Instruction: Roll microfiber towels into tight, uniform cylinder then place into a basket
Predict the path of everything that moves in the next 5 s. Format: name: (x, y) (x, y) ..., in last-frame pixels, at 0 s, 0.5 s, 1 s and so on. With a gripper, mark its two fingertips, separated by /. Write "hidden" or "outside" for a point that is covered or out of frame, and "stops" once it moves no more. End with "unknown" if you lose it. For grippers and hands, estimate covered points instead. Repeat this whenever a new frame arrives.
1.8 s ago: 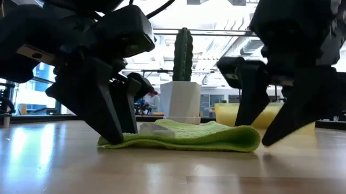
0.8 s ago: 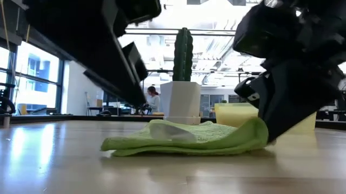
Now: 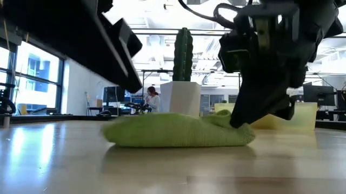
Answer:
green microfiber towel: (178, 130) (190, 129) (194, 130) (198, 131) (202, 133) (203, 133) (204, 133) (204, 134) (204, 135) (208, 136) (213, 137)
robot's left gripper: (139, 75)/(125, 64) (128, 98)/(109, 103) (150, 81)/(129, 81) (170, 130)/(166, 135) (171, 123)/(168, 127) (160, 135)/(157, 137) (158, 137)/(159, 135) (159, 137)/(161, 134) (159, 137)/(161, 134) (167, 129)/(169, 122) (167, 75)/(162, 53)
robot's right gripper: (232, 125)/(232, 125) (249, 140)/(249, 140) (245, 139)/(245, 139) (252, 140)/(252, 140) (255, 142)/(255, 142) (259, 115)/(259, 120) (288, 50)/(264, 57) (262, 121)/(245, 112) (253, 147)/(240, 138) (257, 152)/(250, 147) (270, 159)/(270, 159)

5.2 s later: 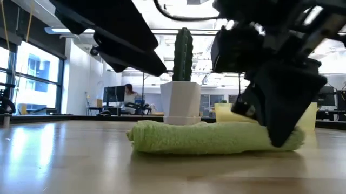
green microfiber towel: (215, 138) (208, 129) (202, 127) (201, 129) (195, 131) (190, 132) (191, 132) (191, 132) (191, 131) (199, 122) (192, 126)
robot's left gripper: (164, 57)/(156, 32) (161, 46)/(150, 37) (171, 77)/(163, 82) (169, 98)/(166, 102) (156, 124)/(156, 124) (147, 140)/(148, 140) (149, 139)/(149, 139) (149, 138)/(149, 138) (148, 138)/(148, 138) (157, 81)/(160, 68) (160, 34)/(158, 17)
robot's right gripper: (281, 155)/(281, 155) (262, 132)/(262, 132) (252, 137)/(252, 137) (249, 141)/(249, 141) (247, 141)/(247, 141) (241, 100)/(234, 106) (257, 98)/(243, 93) (266, 120)/(237, 106) (243, 128)/(237, 124) (275, 150)/(275, 150) (255, 132)/(255, 132)

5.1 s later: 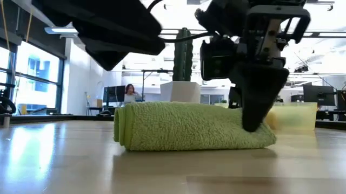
green microfiber towel: (190, 127) (197, 131) (203, 134) (207, 135) (209, 133) (206, 137) (196, 141) (188, 139) (188, 130) (191, 130) (196, 133)
robot's left gripper: (164, 30)/(161, 15) (164, 93)/(164, 88) (160, 108)/(161, 106) (162, 134)/(162, 134) (161, 136)/(161, 136) (161, 136)/(161, 136) (156, 137)/(156, 134) (167, 67)/(166, 61) (164, 44)/(162, 39) (167, 91)/(166, 92) (156, 138)/(156, 139)
robot's right gripper: (249, 132)/(249, 132) (259, 137)/(259, 137) (260, 140)/(260, 140) (279, 122)/(270, 130) (273, 70)/(252, 69) (278, 147)/(243, 128) (270, 153)/(255, 145) (274, 158)/(274, 158) (260, 138)/(260, 138) (248, 131)/(248, 131) (250, 129)/(248, 136)

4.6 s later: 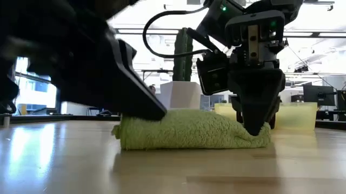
green microfiber towel: (191, 131) (197, 133) (201, 135) (199, 137) (193, 139) (190, 135) (198, 133) (200, 133) (203, 134) (205, 135) (203, 134)
robot's left gripper: (168, 102)/(167, 103) (156, 142)/(157, 143) (145, 163)/(147, 161) (152, 160)/(155, 157) (160, 155)/(162, 152) (141, 82)/(142, 73) (141, 63)/(138, 59) (146, 94)/(143, 96) (162, 135)/(161, 136) (139, 158)/(140, 156) (139, 159)/(141, 156)
robot's right gripper: (250, 137)/(250, 137) (250, 111)/(246, 124) (274, 82)/(248, 82) (263, 131)/(241, 117) (258, 153)/(238, 142) (252, 155)/(250, 154) (266, 142)/(265, 142) (254, 135)/(254, 135) (257, 131)/(254, 136) (284, 71)/(255, 86) (293, 119)/(258, 106)

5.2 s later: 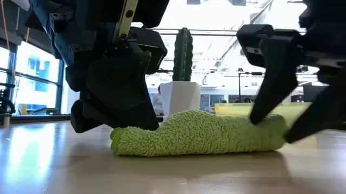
green microfiber towel: (201, 134) (192, 137) (183, 142) (185, 134) (194, 131) (196, 134) (194, 134) (191, 134) (189, 135) (183, 132) (178, 127)
robot's left gripper: (140, 158)/(142, 156) (140, 158)/(143, 156) (137, 149)/(139, 144) (132, 81)/(131, 74) (161, 66)/(160, 65) (163, 114)/(162, 116) (146, 149)/(146, 150) (146, 155)/(148, 154) (145, 156)/(147, 155) (155, 132)/(157, 127) (152, 72)/(151, 68)
robot's right gripper: (284, 137)/(253, 120) (252, 154)/(232, 138) (245, 164)/(235, 156) (262, 169)/(261, 169) (245, 136)/(245, 136) (239, 137)/(239, 137) (243, 97)/(229, 113) (268, 93)/(239, 84) (247, 136)/(227, 119) (238, 145)/(233, 141) (243, 157)/(243, 157)

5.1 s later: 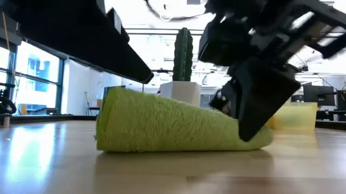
green microfiber towel: (177, 124) (184, 124) (190, 129) (197, 131) (203, 131) (203, 133) (198, 137) (196, 137) (200, 130) (204, 123) (207, 127)
robot's left gripper: (153, 67)/(152, 65) (156, 60)/(155, 60) (170, 95)/(171, 96) (175, 128)/(177, 129) (169, 152)/(172, 151) (177, 153)/(180, 152) (174, 158)/(177, 155) (145, 123)/(146, 119) (134, 114)/(132, 111) (175, 65)/(175, 64) (160, 120)/(161, 121)
robot's right gripper: (249, 153)/(249, 154) (235, 133)/(235, 133) (239, 135)/(239, 135) (241, 112)/(235, 122) (250, 58)/(231, 61) (265, 137)/(244, 124) (248, 149)/(234, 138) (247, 150)/(246, 150) (264, 144)/(264, 144) (248, 132)/(248, 132) (246, 138)/(246, 140)

